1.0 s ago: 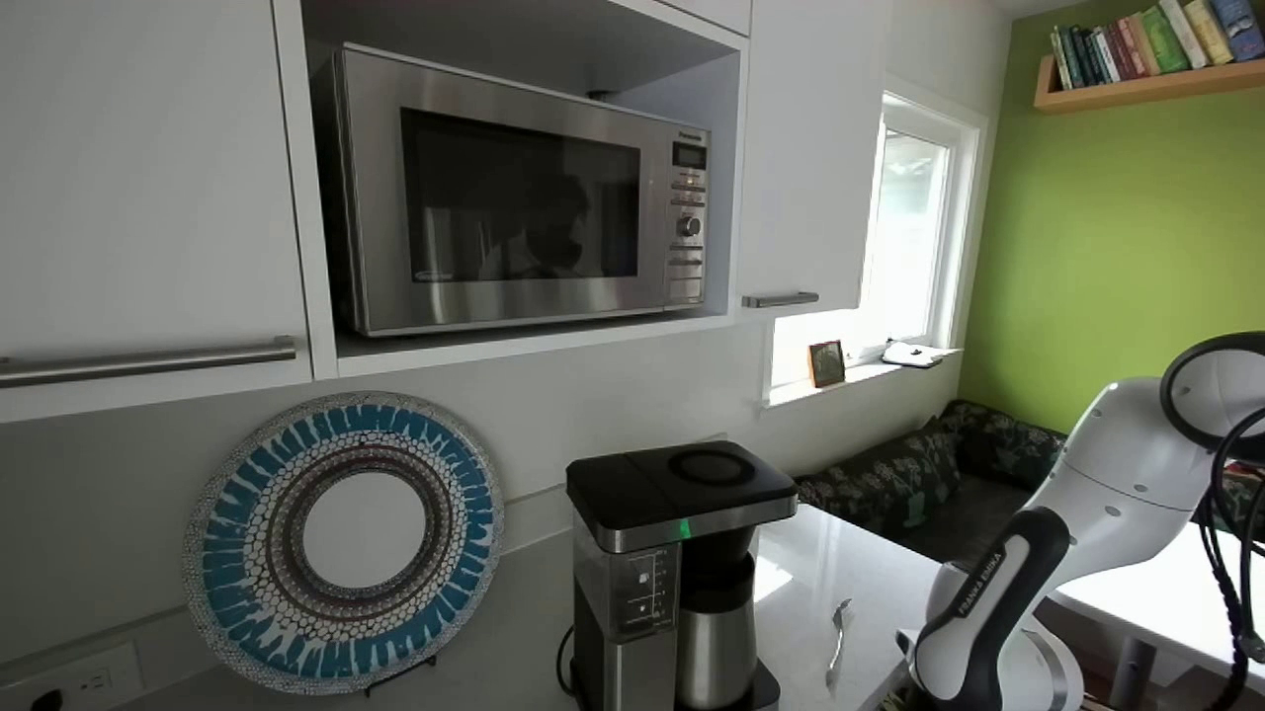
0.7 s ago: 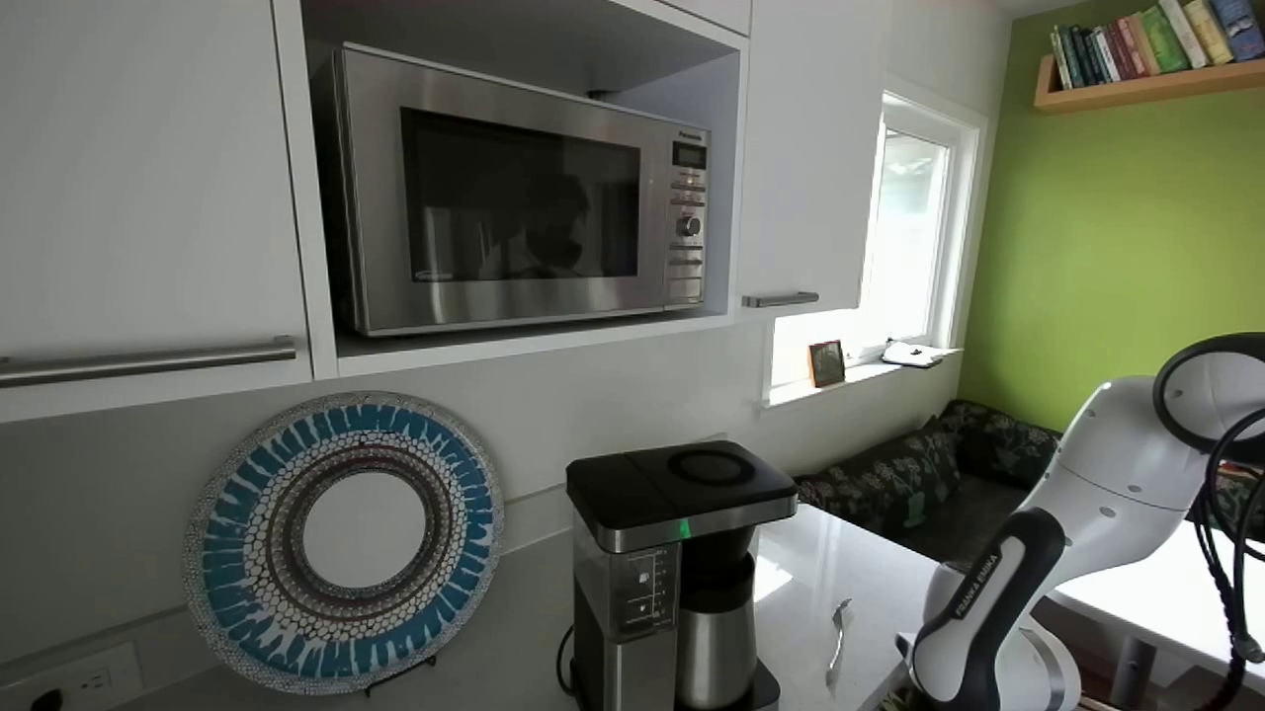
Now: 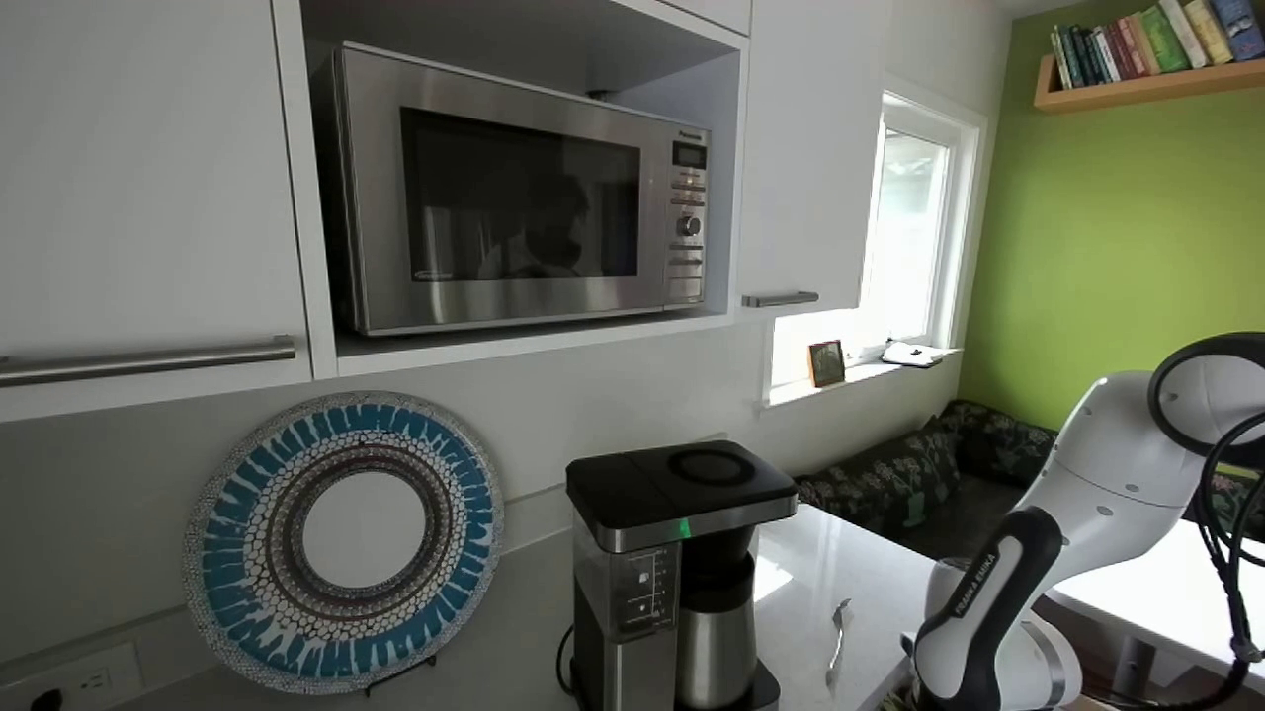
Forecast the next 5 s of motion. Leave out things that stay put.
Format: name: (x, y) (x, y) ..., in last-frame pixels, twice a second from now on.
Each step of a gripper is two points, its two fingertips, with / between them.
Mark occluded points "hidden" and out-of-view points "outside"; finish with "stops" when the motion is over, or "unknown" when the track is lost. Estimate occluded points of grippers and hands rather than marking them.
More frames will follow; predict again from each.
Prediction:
gripper: outside outside outside outside outside outside outside outside outside outside (954, 704)/(953, 705)

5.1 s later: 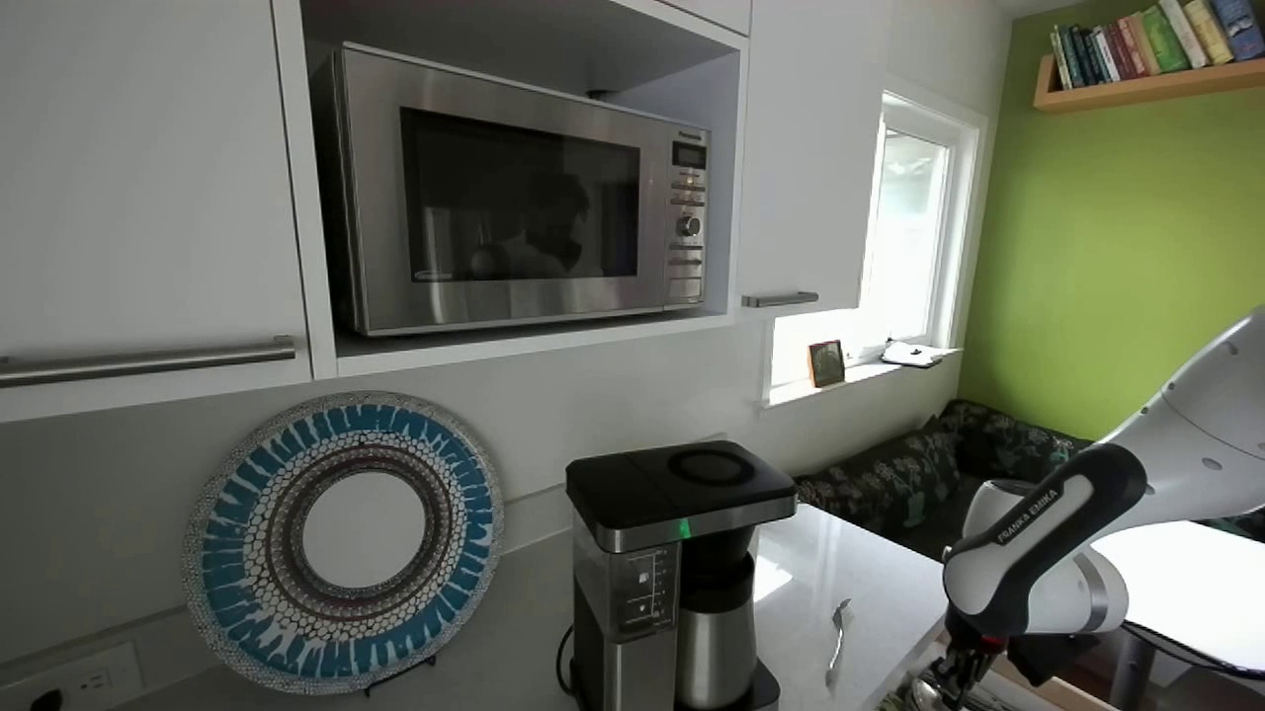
metal spoon: hidden (973, 699) (964, 671) (955, 641) (943, 614) (912, 613) (884, 613) (872, 615) (864, 613) stops
gripper: (953, 706)/(952, 707) (959, 673)/(958, 673) (952, 606)/(950, 607) (938, 589)/(937, 589) (919, 567)/(918, 566) (898, 572)/(896, 571) (873, 575)/(872, 574) (862, 586)/(861, 585) (865, 592)/(851, 581) (881, 586)/(843, 558) (910, 555)/(862, 535)

